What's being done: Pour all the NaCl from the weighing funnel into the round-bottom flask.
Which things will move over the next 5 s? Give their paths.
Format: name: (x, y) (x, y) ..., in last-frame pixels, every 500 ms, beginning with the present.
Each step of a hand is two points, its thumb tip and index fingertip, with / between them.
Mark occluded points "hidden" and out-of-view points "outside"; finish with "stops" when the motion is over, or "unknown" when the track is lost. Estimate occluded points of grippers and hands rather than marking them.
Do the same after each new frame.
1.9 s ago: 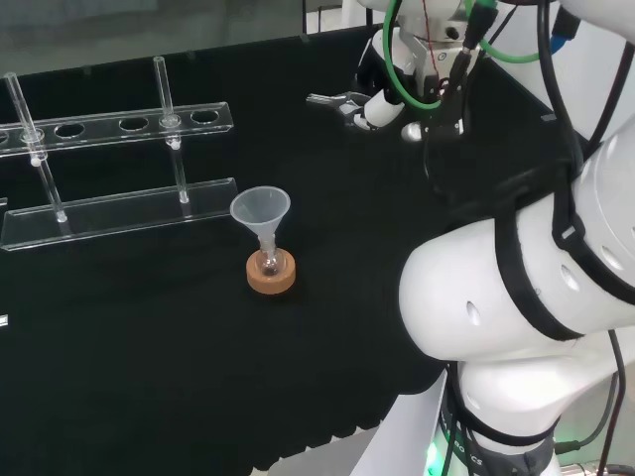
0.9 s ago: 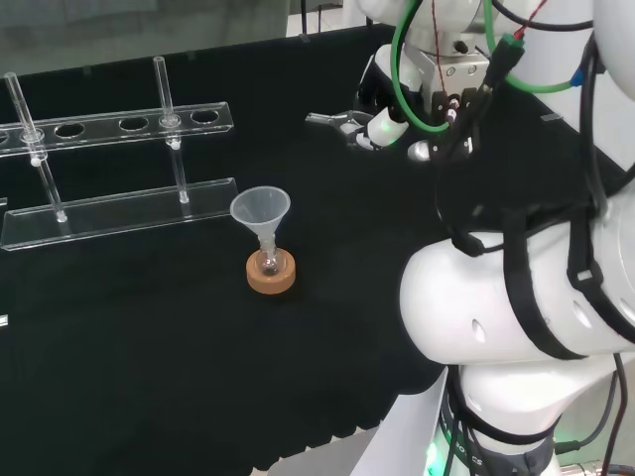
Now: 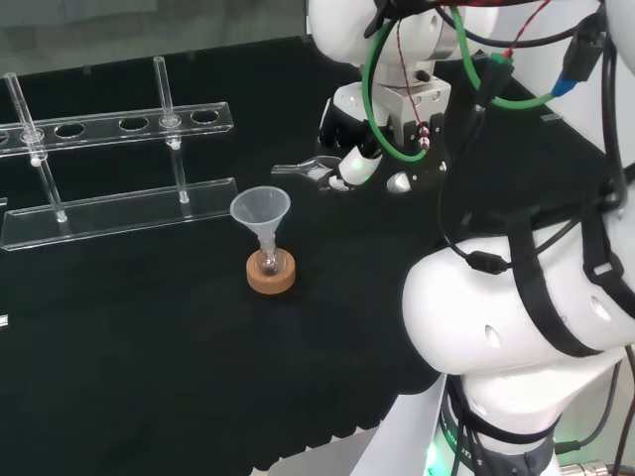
clear glass weighing funnel: (313, 168) (303, 175) (303, 170) (304, 166) (301, 168) (298, 170) stops
white and black robot hand: (333, 182)/(326, 158) (324, 187)/(315, 162) (324, 182)/(313, 158) (324, 177)/(312, 155) (322, 178)/(309, 156) (320, 179)/(306, 158) (317, 179)/(302, 159) (315, 178)/(298, 158) stops

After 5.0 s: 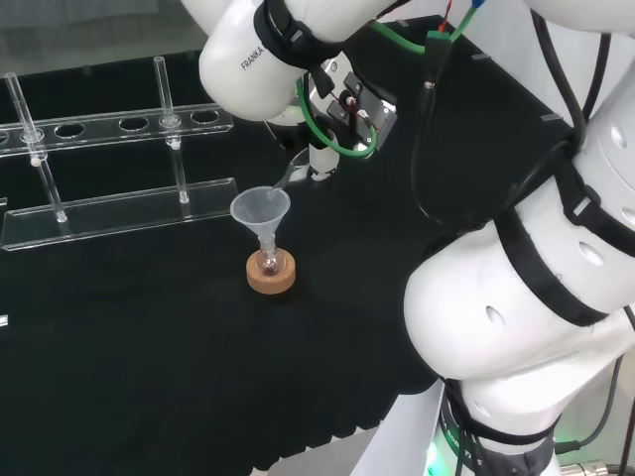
robot's hand: (316, 160) (316, 157) (315, 156) (312, 156) (310, 152) (306, 151) (307, 151) (304, 152) (302, 152) (298, 152) (295, 153)

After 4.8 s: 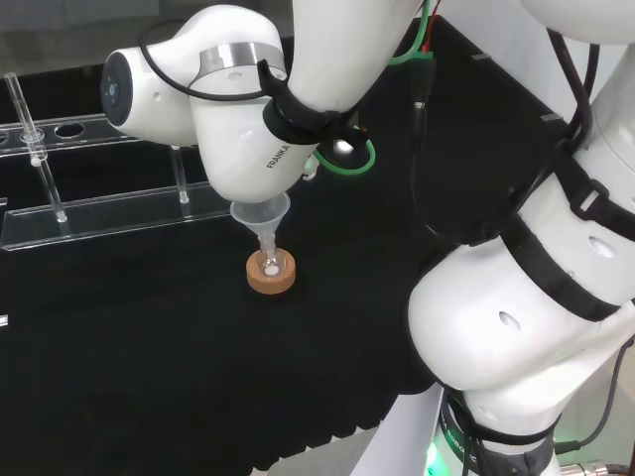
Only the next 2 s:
clear glass weighing funnel: hidden hidden (282, 172) (295, 166) (293, 179)
white and black robot hand: (306, 178)/(286, 161) (304, 176)/(284, 159) (304, 175)/(285, 157) (319, 169)/(300, 151) (316, 191)/(301, 168)

